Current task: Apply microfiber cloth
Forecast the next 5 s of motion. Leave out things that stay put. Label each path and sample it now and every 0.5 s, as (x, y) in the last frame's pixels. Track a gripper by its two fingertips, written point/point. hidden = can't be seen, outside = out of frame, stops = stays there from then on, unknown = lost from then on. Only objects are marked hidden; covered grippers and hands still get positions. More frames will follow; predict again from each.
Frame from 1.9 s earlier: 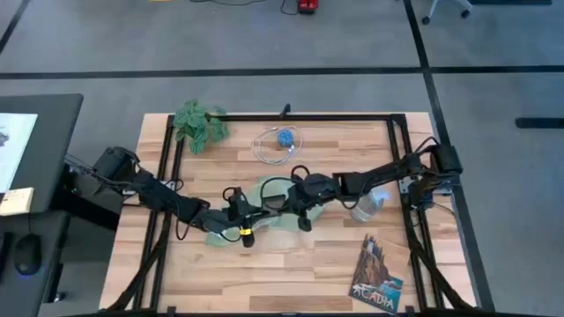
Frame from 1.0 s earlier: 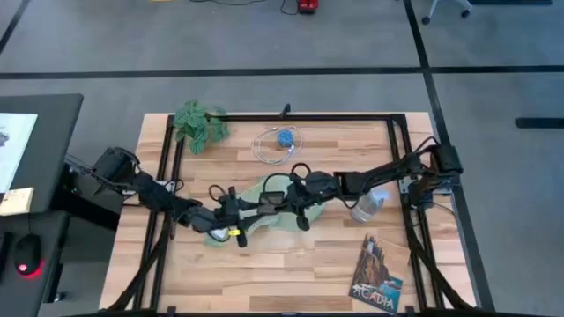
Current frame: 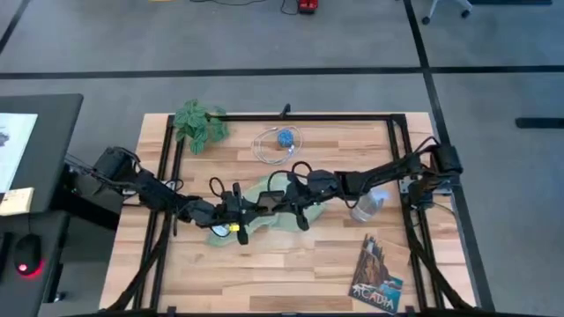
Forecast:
black smartphone: (270, 202) (265, 198) (249, 198) (231, 200) (227, 201) (229, 197) (236, 194) (250, 199) stops
green microfiber cloth: (268, 210) (268, 210) (268, 210) (268, 210) (272, 210) (286, 208) (273, 194) (264, 209) (267, 203) stops
left gripper: (267, 208)/(268, 211) (263, 204)/(265, 208) (249, 205)/(250, 208) (233, 207)/(235, 210) (229, 208)/(231, 211) (231, 204)/(233, 208) (237, 202)/(239, 205) (250, 208)/(252, 211) stops
right gripper: (272, 210)/(272, 199) (274, 210)/(273, 200) (272, 214)/(269, 202) (261, 218)/(260, 203) (259, 211)/(259, 204) (275, 202)/(275, 199) (269, 193)/(269, 189) (248, 203)/(249, 199) (252, 198)/(253, 195) (254, 197)/(256, 193) (252, 201)/(254, 198)

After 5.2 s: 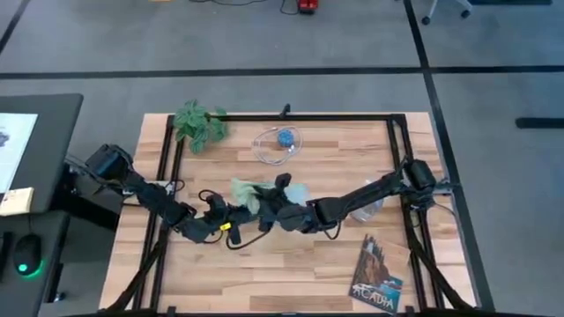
black smartphone: (254, 199) (254, 198) (254, 198) (248, 194) (242, 190) (238, 188) (235, 187) (233, 186) (236, 190) (246, 198) (259, 204)
green microfiber cloth: (266, 197) (266, 200) (301, 181) (305, 195) (308, 209) (304, 218) (299, 225) (293, 233) (293, 234) (279, 227) (274, 219)
left gripper: (254, 208)/(256, 211) (254, 208)/(256, 211) (254, 208)/(256, 211) (249, 203)/(250, 207) (243, 199)/(245, 203) (240, 197)/(241, 200) (236, 195)/(238, 199) (233, 194)/(234, 197) (236, 198)/(238, 202) (246, 206)/(248, 210) (258, 212)/(259, 215)
right gripper: (253, 191)/(256, 188) (256, 199)/(259, 195) (290, 177)/(293, 174) (292, 191)/(295, 189) (293, 205)/(297, 203) (295, 215)/(298, 213) (296, 225)/(300, 222) (298, 234)/(301, 232) (291, 236)/(294, 233) (277, 223)/(280, 220) (262, 209)/(264, 205)

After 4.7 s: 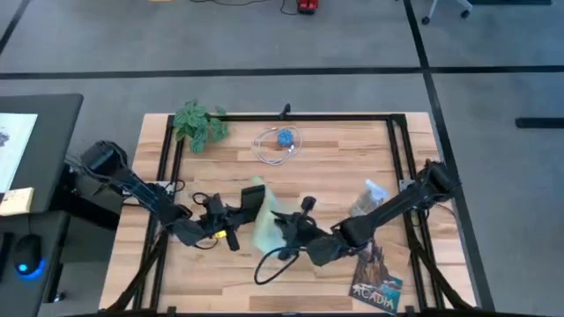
black smartphone: (252, 203) (264, 204) (264, 205) (264, 205) (261, 200) (259, 199) (260, 202) (260, 205) (261, 205) (261, 207) (258, 212)
right gripper: (270, 214)/(272, 210) (256, 205)/(259, 202) (264, 193)/(267, 190) (273, 189)/(276, 186) (274, 213)/(277, 210) (274, 226)/(276, 222) (278, 220)/(279, 216) (282, 214)/(282, 210) (280, 225)/(277, 209) (277, 222)/(273, 204) (271, 218)/(268, 207)

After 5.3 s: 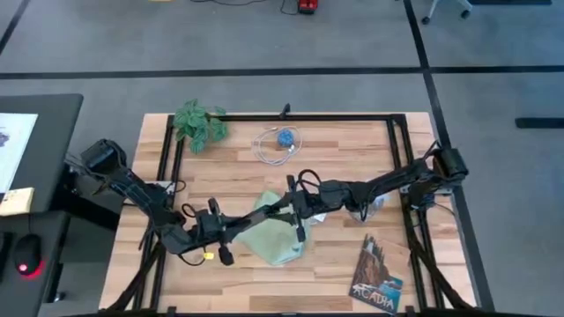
black smartphone: (256, 216) (259, 218) (268, 218) (267, 218) (266, 218) (262, 216) (252, 212) (243, 208) stops
left gripper: (248, 219)/(250, 223) (252, 217)/(256, 225) (260, 217)/(260, 231) (265, 214)/(266, 224) (265, 217)/(267, 222) (261, 217)/(263, 220) (252, 214)/(254, 218) (243, 212)/(245, 216) stops
right gripper: (267, 217)/(264, 210) (265, 218)/(264, 214) (273, 217)/(271, 213) (272, 217)/(271, 213) (272, 218)/(269, 213) (271, 222)/(268, 215) (271, 229)/(270, 221) (272, 237)/(272, 228) (281, 245)/(281, 237) (285, 251)/(285, 245) (280, 244)/(281, 240)

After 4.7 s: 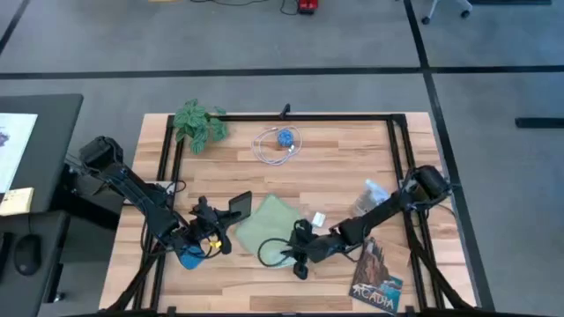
black smartphone: (240, 207) (244, 207) (249, 207) (254, 207) (255, 207) (253, 209) (252, 212) (251, 210) (251, 204) stops
green microfiber cloth: (271, 231) (274, 225) (276, 220) (279, 215) (268, 216) (268, 210) (270, 201) (269, 209) (266, 229) (266, 229) (268, 223)
left gripper: (240, 211)/(241, 215) (245, 212)/(247, 216) (250, 213)/(252, 217) (256, 214)/(257, 217) (256, 214)/(257, 217) (255, 215)/(257, 219) (255, 217)/(257, 220) (254, 215)/(255, 219) (252, 211)/(254, 215) stops
right gripper: (283, 253)/(284, 248) (278, 239)/(280, 235) (274, 225)/(276, 221) (269, 211)/(271, 208) (250, 216)/(252, 213) (256, 212)/(258, 209) (267, 205)/(270, 202) (268, 204)/(271, 201) (262, 208)/(264, 205) (266, 214)/(269, 211) (269, 210)/(272, 207)

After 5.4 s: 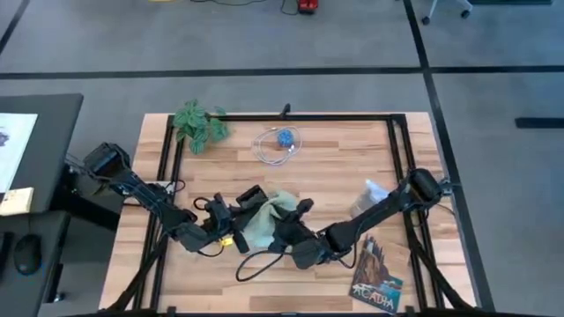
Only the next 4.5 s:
black smartphone: (253, 202) (254, 205) (253, 202) (256, 205) (258, 208) (261, 211) (263, 210) (264, 210) (259, 206) (259, 213)
green microfiber cloth: (270, 218) (265, 229) (271, 214) (270, 221) (268, 229) (266, 236) (269, 225) (269, 238) (272, 221) (266, 230)
right gripper: (271, 207)/(274, 204) (262, 221)/(265, 218) (277, 203)/(280, 201) (269, 209)/(272, 206) (261, 215)/(263, 212) (253, 221)/(255, 217) (268, 219)/(271, 216) (259, 218)/(261, 215) (270, 203)/(272, 200) (256, 215)/(258, 211)

